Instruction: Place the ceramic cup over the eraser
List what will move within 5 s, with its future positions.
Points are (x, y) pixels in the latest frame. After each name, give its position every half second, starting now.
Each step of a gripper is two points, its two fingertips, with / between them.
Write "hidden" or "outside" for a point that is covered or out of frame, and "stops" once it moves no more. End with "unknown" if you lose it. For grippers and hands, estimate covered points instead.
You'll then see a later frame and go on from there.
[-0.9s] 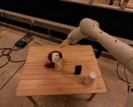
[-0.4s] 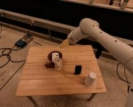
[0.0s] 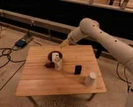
robot's right gripper: (60, 48)/(66, 42) (60, 48)/(66, 42) (60, 48)/(66, 42) (66, 51)/(72, 44) (77, 54)/(83, 46) (82, 61)/(88, 54) (86, 68)/(92, 61) (85, 73)/(91, 66) (88, 74)/(95, 68) (89, 76)/(96, 71) (87, 79)/(94, 73)

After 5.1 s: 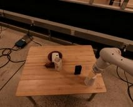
white ceramic cup: (90, 79) (89, 80) (89, 80) (91, 70) (89, 60) (85, 57) (81, 64) (79, 67) (79, 68) (79, 70) (77, 71)
robot's right gripper: (87, 79)/(94, 73) (86, 81)/(92, 75) (90, 76)/(91, 75) (92, 68)/(92, 67) (89, 57)/(89, 56) (85, 53)/(85, 53) (82, 60)/(82, 59) (79, 62)/(80, 61) (79, 63)/(79, 63) (79, 65)/(80, 65) (76, 68)/(78, 65)

